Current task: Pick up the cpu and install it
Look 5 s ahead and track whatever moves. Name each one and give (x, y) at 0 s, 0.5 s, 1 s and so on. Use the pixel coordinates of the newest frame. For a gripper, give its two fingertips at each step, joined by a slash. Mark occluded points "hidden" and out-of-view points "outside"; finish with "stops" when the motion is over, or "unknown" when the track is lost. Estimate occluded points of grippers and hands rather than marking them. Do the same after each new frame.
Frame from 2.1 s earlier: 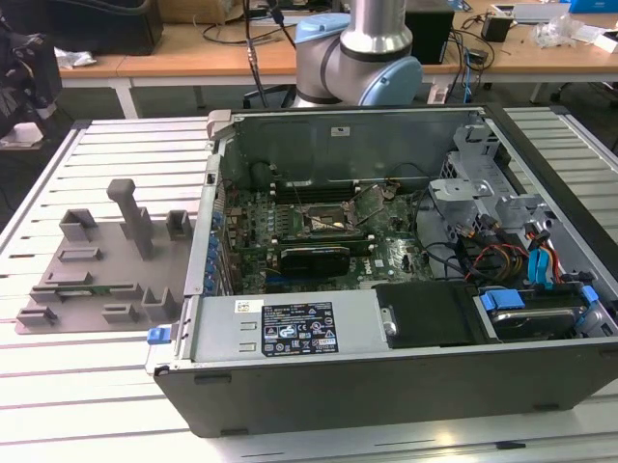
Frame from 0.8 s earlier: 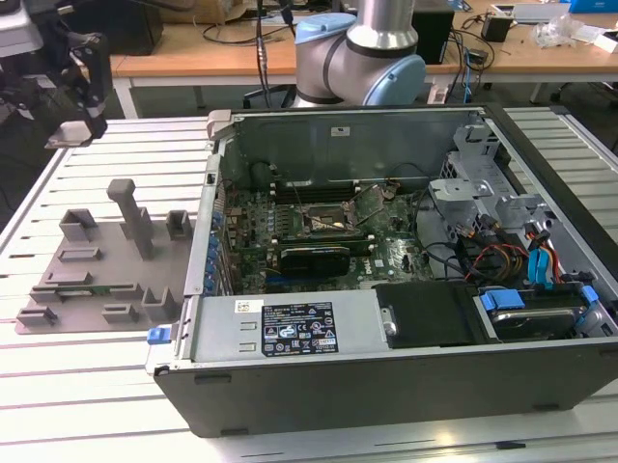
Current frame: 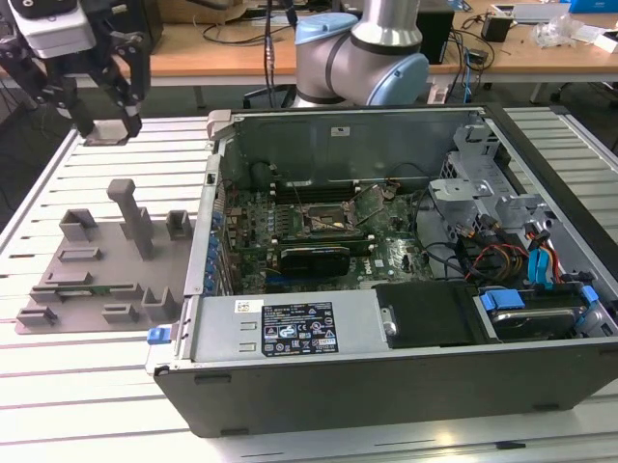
silver CPU chip: (107, 133) (124, 132) (140, 131) (161, 130) (186, 130) (209, 129) (230, 128) (250, 127) (270, 126) (289, 125) (298, 125)
gripper: (136, 143)/(96, 144) (154, 142)/(114, 143) (170, 142)/(130, 143) (188, 141)/(148, 142) (214, 140)/(174, 141) (234, 139)/(195, 140) (255, 138)/(215, 139) (273, 137)/(233, 138) (293, 136)/(254, 137) (313, 135)/(273, 136) (322, 135)/(283, 136)

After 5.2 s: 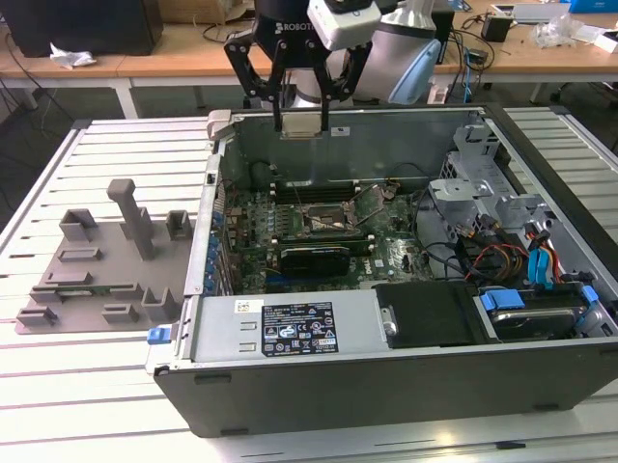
silver CPU chip: (301, 125) (308, 134) (315, 143) (322, 151) (326, 159) (326, 166) (326, 170) (325, 173) (325, 174) stops
gripper: (322, 135)/(283, 136) (325, 140)/(287, 140) (336, 152)/(298, 152) (343, 160)/(306, 160) (345, 167)/(309, 167) (345, 173)/(309, 173) (343, 178)/(309, 178) (342, 181)/(308, 181) stops

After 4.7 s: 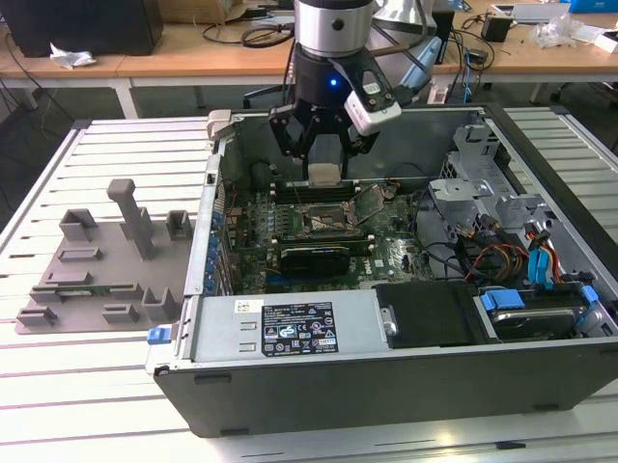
silver CPU chip: (324, 175) (325, 180) (326, 185) stops
gripper: (340, 181)/(308, 182) (340, 186)/(308, 187) (341, 190)/(310, 192) (339, 190)/(310, 191) (338, 188)/(309, 190) (338, 192)/(309, 193) stops

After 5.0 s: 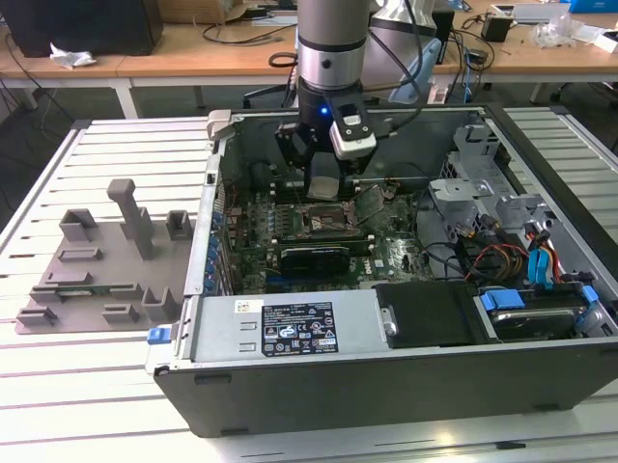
gripper: (339, 194)/(310, 190) (339, 195)/(311, 190) (339, 196)/(312, 188) (339, 198)/(313, 188) (339, 199)/(314, 187) (338, 200)/(316, 186) (337, 201)/(317, 186) (336, 202)/(319, 186) stops

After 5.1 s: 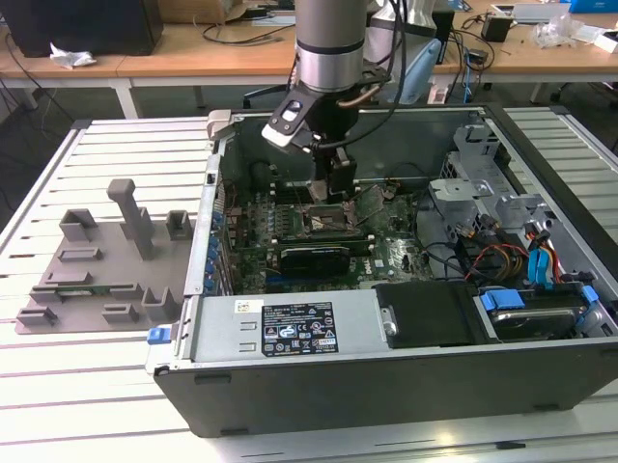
silver CPU chip: (324, 189) (324, 190) (324, 192) (324, 196) (326, 201) (326, 206) (326, 210) stops
gripper: (333, 205)/(324, 186) (331, 207)/(325, 187) (331, 207)/(326, 188) (332, 211)/(326, 192) (333, 215)/(327, 196) (333, 220)/(329, 201) (333, 225)/(329, 205) (332, 227)/(328, 208) stops

